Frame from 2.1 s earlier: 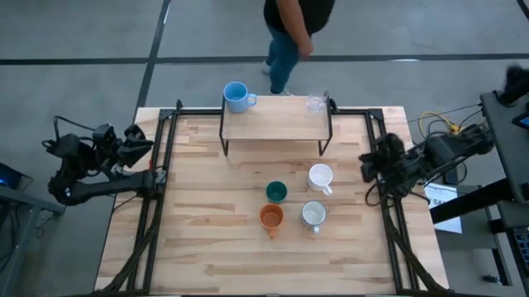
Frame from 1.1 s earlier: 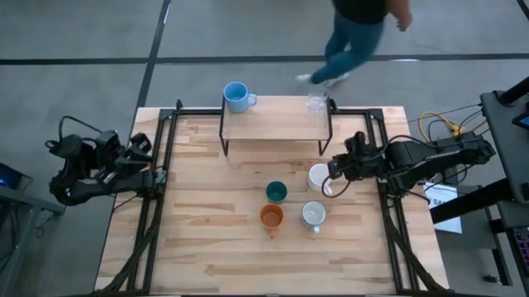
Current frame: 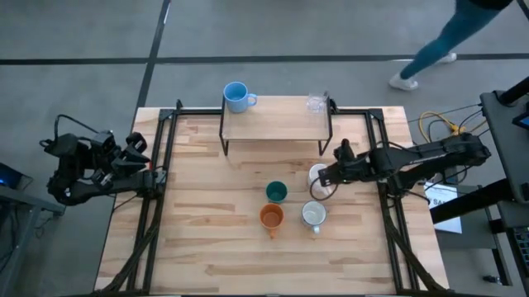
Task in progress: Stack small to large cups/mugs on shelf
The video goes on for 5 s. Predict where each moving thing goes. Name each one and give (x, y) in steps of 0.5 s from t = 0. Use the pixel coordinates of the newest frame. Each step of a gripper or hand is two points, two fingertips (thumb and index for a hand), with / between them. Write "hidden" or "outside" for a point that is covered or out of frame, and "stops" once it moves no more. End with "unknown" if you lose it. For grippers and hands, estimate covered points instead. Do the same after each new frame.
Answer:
hand on the right: outside outside outside outside outside outside (502, 11)/(506, 17) outside (420, 36)/(424, 42) (368, 55)/(372, 61) (332, 48)/(335, 53)
robot's right gripper: (324, 172)/(330, 170) (315, 164)/(322, 161) (318, 163)/(325, 160) (318, 163)/(325, 161) (319, 163)/(326, 161) (321, 170)/(328, 168) (330, 177)/(337, 175) (328, 180)/(334, 178) stops

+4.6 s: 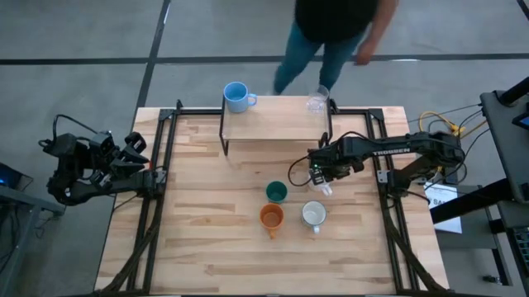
white mug: (321, 179) (319, 179) (319, 180) (320, 182) (316, 175) (313, 168) (305, 153) (296, 137) (291, 121) (297, 112) (297, 111)
hand on the left: outside (210, 52)/(205, 58) (256, 58)/(253, 63) (264, 61)/(259, 66) (262, 59)/(257, 64) (260, 57)/(255, 62) (260, 57)/(255, 62) (261, 57)/(256, 62) (262, 57)/(257, 62) (259, 56)/(254, 61) (258, 55)/(253, 60)
hand on the right: (355, 60)/(360, 65) (326, 45)/(329, 50) (326, 25)/(328, 30) (322, 15)/(324, 20) (320, 18)/(322, 23) (318, 22)/(319, 27) (318, 23)/(320, 28) (319, 23)/(321, 28) (319, 24)/(322, 29) stops
robot's right gripper: (329, 177)/(333, 176) (327, 177)/(330, 176) (328, 177)/(330, 176) (329, 177)/(329, 177) (326, 175)/(326, 175) (321, 161)/(321, 161) (322, 146)/(322, 146) (300, 128)/(300, 128) (298, 111)/(298, 111) (303, 103)/(303, 103) (303, 103)/(303, 103)

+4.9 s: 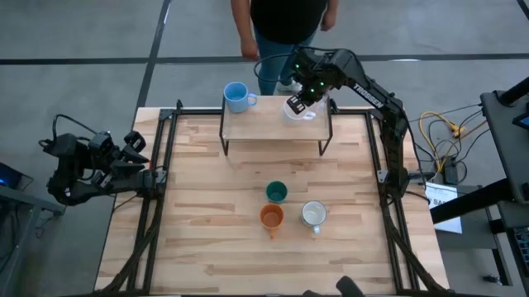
robot's right gripper: (304, 102)/(304, 102) (302, 106)/(302, 106) (305, 110)/(305, 110) (305, 109)/(305, 109) (304, 107)/(304, 107) (303, 106)/(304, 105) (301, 104)/(302, 103) (302, 97)/(304, 96) (297, 108)/(297, 108) (291, 124)/(291, 124) (283, 144)/(283, 144)

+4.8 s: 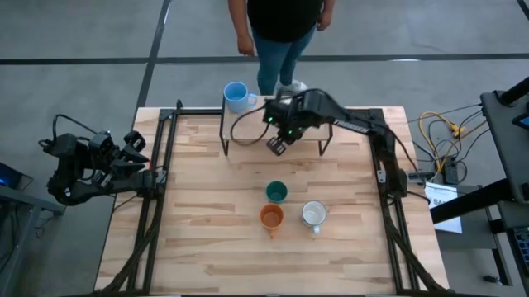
hand on the left: (254, 51)/(249, 56) (254, 51)/(249, 56) (254, 51)/(249, 56) (254, 51)/(249, 56) (255, 51)/(250, 56) (253, 51)/(248, 56) (250, 54)/(245, 59) (238, 48)/(233, 54) outside outside outside
robot's right gripper: (285, 139)/(285, 139) (285, 139)/(285, 139) (287, 136)/(287, 136) (288, 136)/(288, 136) (289, 136)/(289, 136) (294, 138)/(294, 138) (297, 137)/(297, 137) (297, 135)/(297, 135) (297, 133)/(297, 133) (295, 133)/(295, 133) (293, 129)/(293, 129)

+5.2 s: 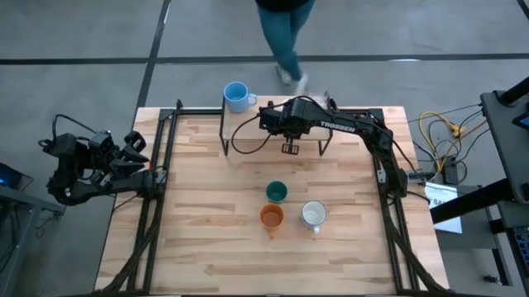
robot's left gripper: (149, 161)/(145, 166) (149, 161)/(146, 166) (149, 161)/(145, 166) (149, 161)/(145, 166) (149, 161)/(146, 165) (149, 160)/(146, 164) (149, 160)/(146, 164) (150, 159)/(147, 164) (150, 162)/(147, 166) (151, 162)/(148, 167) (173, 169)/(171, 173)
robot's right gripper: (293, 129)/(293, 129) (292, 124)/(292, 124) (292, 123)/(292, 123) (293, 120)/(293, 120) (291, 119)/(291, 119) (291, 117)/(291, 117) (289, 116)/(289, 116) (262, 131)/(262, 131) (283, 159)/(283, 159) (313, 168)/(317, 165) (289, 211)/(295, 207)

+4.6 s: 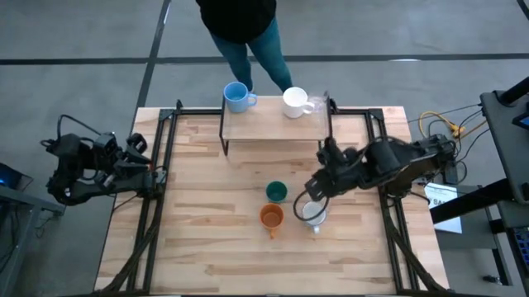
robot's left gripper: (154, 163)/(151, 167) (180, 172)/(178, 176) (202, 199)/(198, 202) (223, 187)/(217, 195) (242, 192)/(234, 198) (256, 208)/(249, 211) (261, 219)/(255, 221) (266, 213)/(260, 214) (266, 220)/(260, 221) (263, 220)/(258, 221) (257, 221)/(256, 221)
robot's right gripper: (312, 177)/(317, 173) (288, 210)/(294, 206) (285, 198)/(291, 195) (289, 177)/(294, 174) (343, 149)/(349, 146) (350, 146)/(356, 143) stops

